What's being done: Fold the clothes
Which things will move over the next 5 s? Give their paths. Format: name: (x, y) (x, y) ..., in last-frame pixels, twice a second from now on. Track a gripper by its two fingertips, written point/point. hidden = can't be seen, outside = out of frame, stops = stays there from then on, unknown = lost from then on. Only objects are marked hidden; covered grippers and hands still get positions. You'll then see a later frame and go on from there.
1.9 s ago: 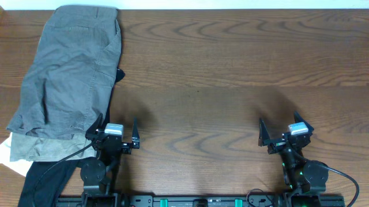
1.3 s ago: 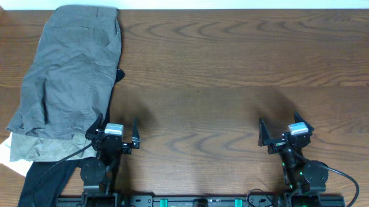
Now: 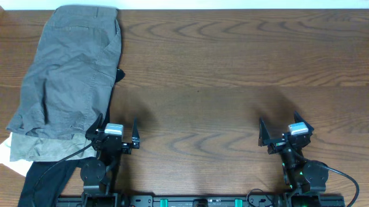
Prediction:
gray shorts: (70, 78) (70, 78) (70, 78) (70, 78) (70, 78) (70, 78) (70, 78) (72, 76) (75, 75) (117, 77) (199, 76)
robot's left gripper: (104, 114)/(135, 118) (104, 114)/(135, 118) (103, 113)/(135, 117) (90, 98)/(125, 100) (98, 64)/(130, 64) (106, 41)/(134, 40) (103, 40)/(122, 38) (111, 41)/(112, 41) (99, 1)/(100, 1) outside outside
robot's right gripper: (261, 119)/(292, 112) (261, 118)/(293, 111) (261, 117)/(293, 109) (262, 81)/(296, 69) (252, 29)/(280, 18) (246, 35)/(271, 26) (245, 42)/(268, 34) (248, 41)/(264, 35) (254, 33)/(260, 31) (261, 36)/(266, 35) (291, 37)/(297, 37)

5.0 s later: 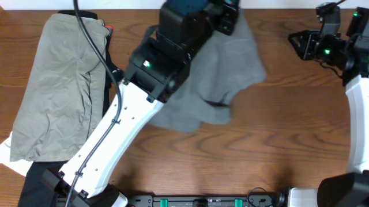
gray shorts: (199, 76) (238, 75) (186, 88) (186, 88) (186, 88) (186, 88) (192, 64) (206, 48) (209, 88) (226, 90) (224, 91)
robot's left gripper: outside (223, 10)/(224, 11) (167, 17)/(167, 17) (168, 28)/(169, 28) (168, 29)/(169, 30) (168, 29)/(168, 29) (158, 17)/(159, 17) outside (117, 27)/(118, 27) (155, 25)/(155, 25) (175, 27)/(175, 27)
robot's right gripper: (291, 37)/(297, 37) (294, 43)/(302, 44) (273, 46)/(281, 46) (225, 48)/(233, 46) (215, 54)/(226, 51) (218, 54)/(225, 53) (231, 43)/(231, 43) (298, 14)/(298, 14) (331, 48)/(331, 48) (293, 38)/(293, 38) (264, 26)/(264, 26)

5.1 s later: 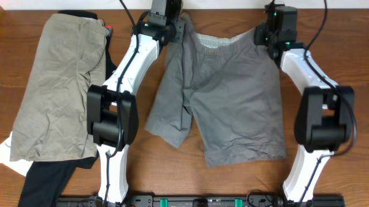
gray shorts: (223, 91) (219, 93) (219, 93) (219, 93) (216, 93) (212, 92) (210, 93) (210, 93) (211, 92) (223, 91) (240, 89)
robot's left gripper: (175, 26)/(175, 27) (128, 47)/(154, 46) (118, 86)/(146, 85) (141, 111)/(162, 112) (144, 114)/(144, 114) (129, 94)/(129, 94) (124, 110)/(131, 110) (125, 113)/(140, 111) (125, 105)/(142, 102) (126, 101)/(143, 97) (132, 97)/(149, 96)
robot's right gripper: (262, 26)/(262, 26) (256, 29)/(280, 30) (261, 49)/(289, 48) (260, 56)/(285, 54) (261, 57)/(283, 55) (260, 66)/(279, 65) (261, 58)/(277, 57) (255, 63)/(266, 63) (250, 70)/(250, 70) (273, 68)/(274, 69) (278, 54)/(294, 59)

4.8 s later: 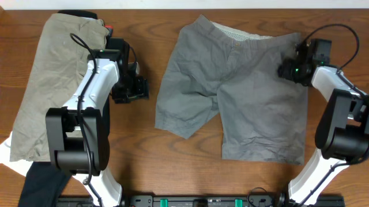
gray shorts: (240, 89) (240, 89) (240, 89) (240, 89) (240, 89) (248, 78) (258, 71) (261, 70) (261, 70) (262, 71) (231, 80)
robot's left gripper: (131, 101)/(148, 98) (146, 97)/(162, 97) (157, 108)/(171, 113) (155, 108)/(165, 110) (144, 84)/(155, 85) (145, 78)/(157, 79) (164, 57)/(178, 60) (173, 53)/(188, 57) (186, 57)/(197, 59) (194, 65)/(195, 65) (146, 87)/(147, 86)
robot's right gripper: (278, 68)/(290, 71) (280, 61)/(297, 66) (277, 68)/(294, 72) (267, 91)/(272, 92) (271, 112)/(272, 113) (293, 88)/(295, 89) (294, 54)/(306, 61) (283, 36)/(304, 40) (271, 38)/(291, 41) (271, 41)/(290, 44) (266, 42)/(283, 44)

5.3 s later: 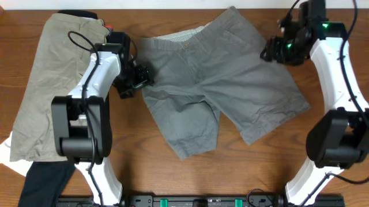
gray shorts: (218, 83) (218, 83) (220, 82) (243, 77) (254, 77) (247, 77) (229, 76) (211, 76) (204, 76) stops
robot's left gripper: (133, 94)/(152, 85) (111, 62)/(138, 52) (111, 59)/(138, 52) (134, 58)/(159, 55) (157, 66)/(179, 67) (172, 75)/(173, 75) (143, 85)/(143, 85) (123, 83)/(123, 82) (124, 80)/(125, 80) stops
robot's right gripper: (260, 58)/(275, 61) (249, 95)/(261, 98) (257, 91)/(267, 95) (291, 60)/(304, 65) (277, 35)/(294, 40) (260, 52)/(273, 55) (254, 60)/(267, 62) (241, 71)/(252, 72) (244, 86)/(257, 86) (231, 118)/(240, 119) (240, 124)/(249, 126)

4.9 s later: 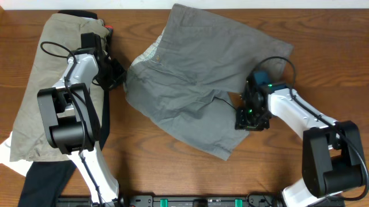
gray shorts: (204, 76) (204, 76) (203, 76) (203, 74) (204, 74) (204, 74) (204, 74) (209, 71) (208, 75) (207, 78) (209, 83)
robot's left gripper: (125, 80)/(125, 80) (126, 80)/(127, 80) (126, 80)/(127, 80) (127, 80)/(127, 80) (132, 80)/(132, 79) (132, 80)/(132, 79) (132, 80)/(132, 79) (129, 78)/(130, 78) (117, 77)/(118, 77) (114, 81)/(115, 81) (119, 102)/(120, 102)
robot's right gripper: (237, 127)/(245, 129) (238, 125)/(245, 126) (232, 120)/(232, 120) (205, 117)/(208, 117) (197, 131)/(208, 125) (215, 145)/(225, 141) (215, 154)/(223, 152) (235, 145)/(235, 145) (277, 110)/(277, 110) (288, 101)/(288, 101) (295, 89)/(295, 89)

